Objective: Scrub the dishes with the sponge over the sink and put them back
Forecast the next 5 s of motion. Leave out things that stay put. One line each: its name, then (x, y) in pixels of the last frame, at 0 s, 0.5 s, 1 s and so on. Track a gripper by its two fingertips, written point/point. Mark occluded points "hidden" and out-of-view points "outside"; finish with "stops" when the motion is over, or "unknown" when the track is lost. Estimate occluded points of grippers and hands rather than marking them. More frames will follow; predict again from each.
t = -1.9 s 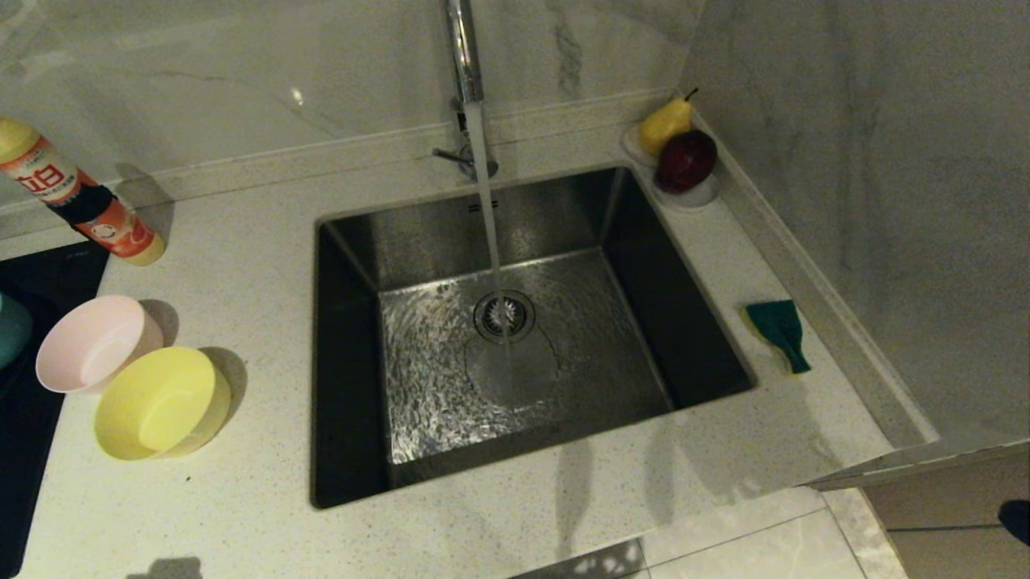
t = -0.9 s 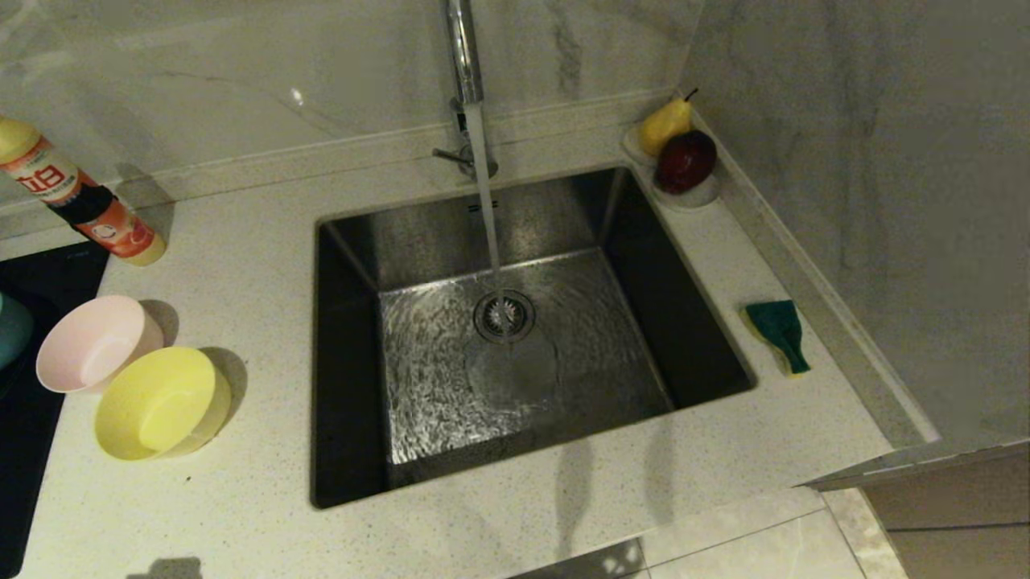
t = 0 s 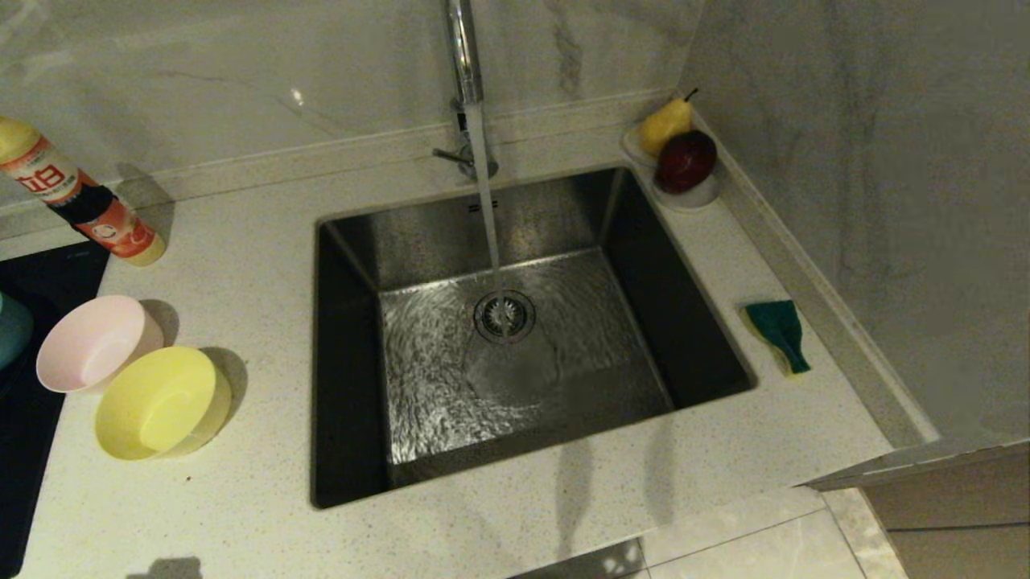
robot's left gripper: outside outside outside (75, 261)/(75, 261) (358, 204)/(358, 203) (426, 232)/(426, 231) (438, 206)/(438, 206) (438, 184)/(439, 183) (438, 170)/(438, 169) (438, 161)/(439, 160) (438, 145)/(438, 144)

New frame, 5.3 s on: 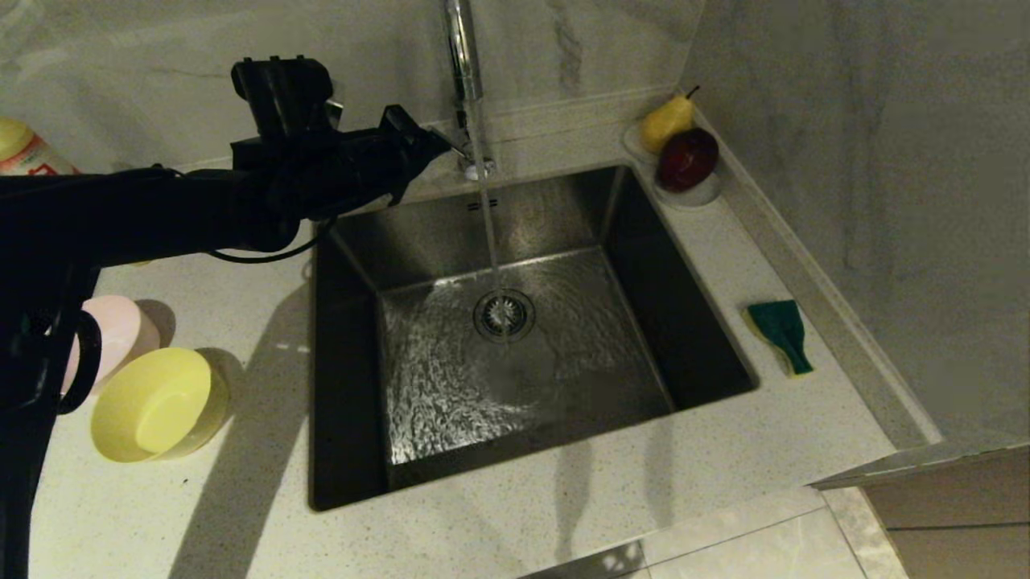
robot's left gripper: (438, 138)/(439, 137) (429, 136)/(429, 135) (424, 144)/(424, 143) (390, 128)/(391, 127) (275, 133)/(276, 133) (90, 218)/(92, 218) (15, 424)/(16, 424) (56, 553)/(58, 553) (7, 550)/(8, 550) outside outside

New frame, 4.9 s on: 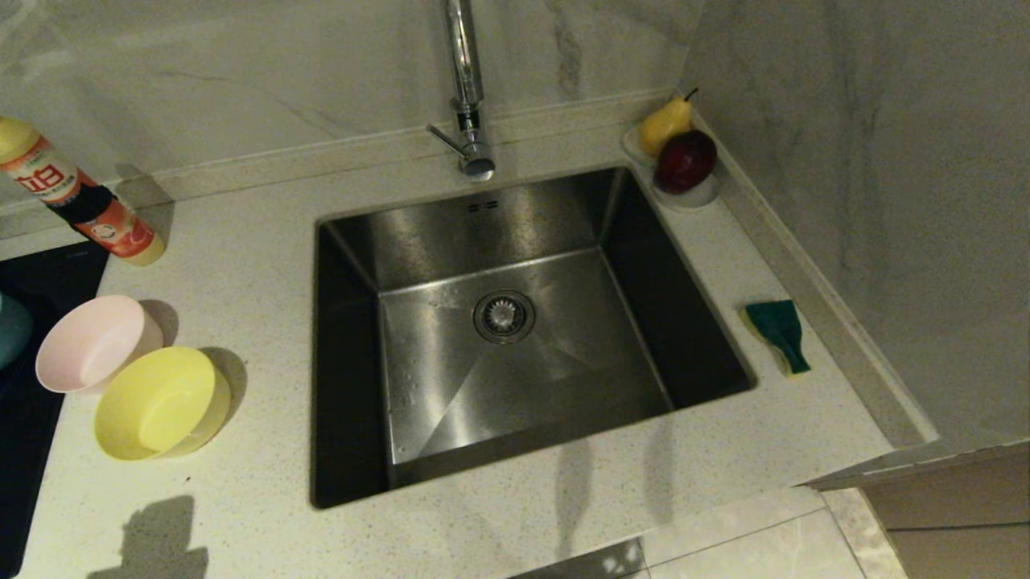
robot's left gripper: outside outside outside outside outside outside outside outside outside (19, 260)/(20, 260) (1, 299)/(21, 285)

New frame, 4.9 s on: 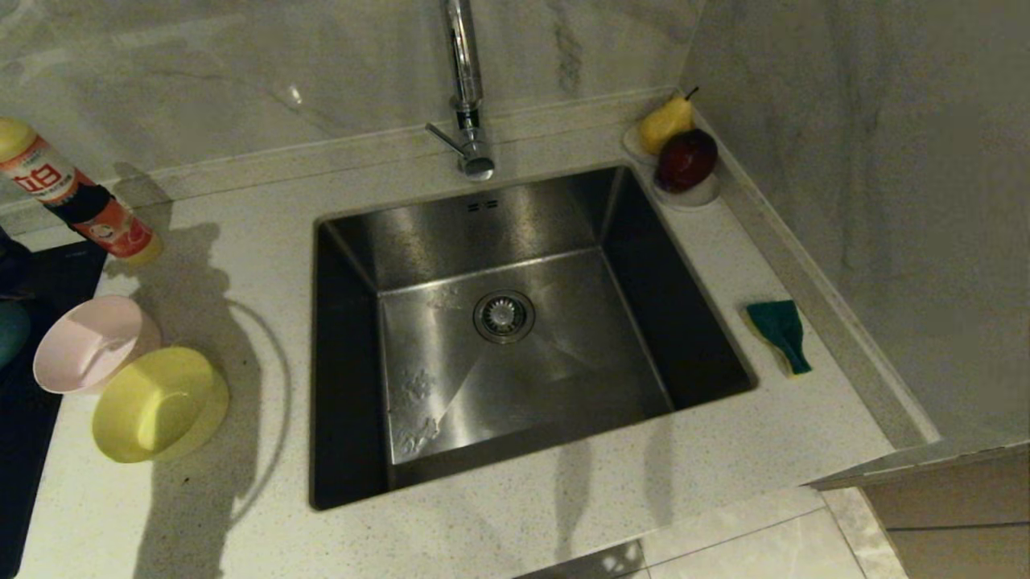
pink bowl: (98, 344) (98, 344) (98, 344) (98, 344) (98, 344) (98, 344) (102, 344) (72, 311) (49, 274) (92, 325) (132, 379)
robot's left gripper: (15, 283)/(18, 281) outside/(42, 306) (8, 390)/(66, 325) (25, 406)/(84, 332) (39, 415)/(96, 340) (49, 409)/(96, 346) (73, 379)/(74, 378) (41, 347)/(41, 346) (0, 305)/(1, 304) (54, 356)/(55, 355) (93, 409)/(94, 408)

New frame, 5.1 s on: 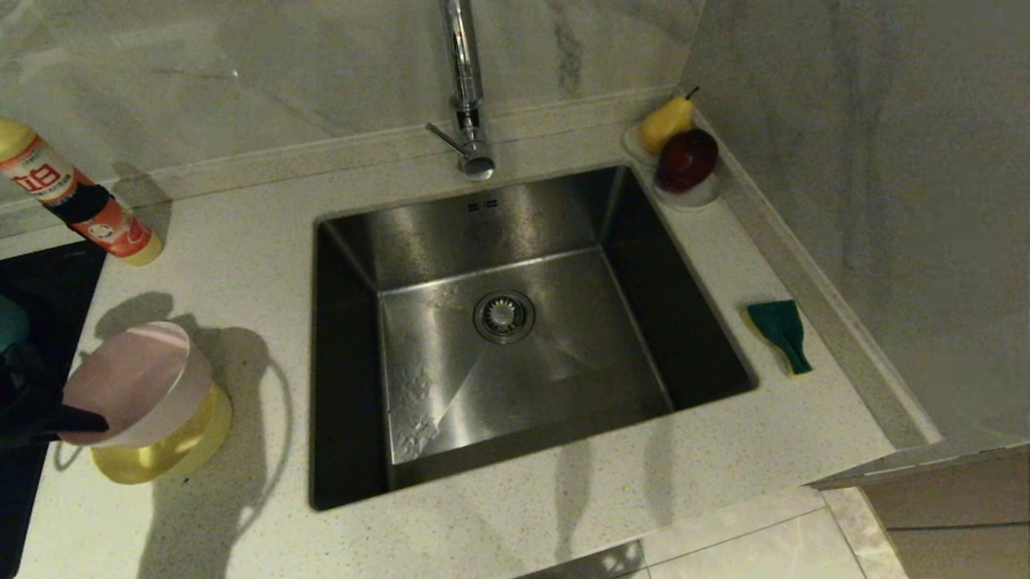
robot's left gripper: (96, 413)/(97, 412) (97, 421)/(98, 420) (95, 424)/(96, 424) (83, 418)/(84, 417) (61, 425)/(110, 383) (1, 356)/(38, 319) outside outside outside outside outside

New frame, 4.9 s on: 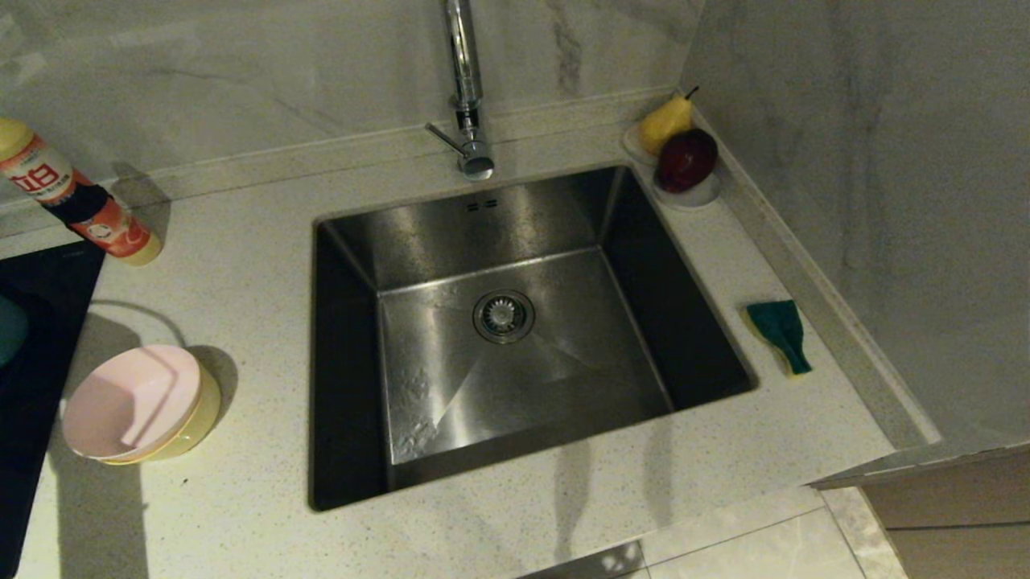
teal bowl: (3, 331) (3, 331) (3, 331) (1, 344) hidden hidden (29, 331) (75, 385) (79, 399) (83, 391) (85, 384)
robot's left gripper: outside outside outside outside outside outside outside (42, 416)/(45, 414) (43, 433)/(46, 430) (46, 431)/(49, 429) (50, 402)/(53, 400)

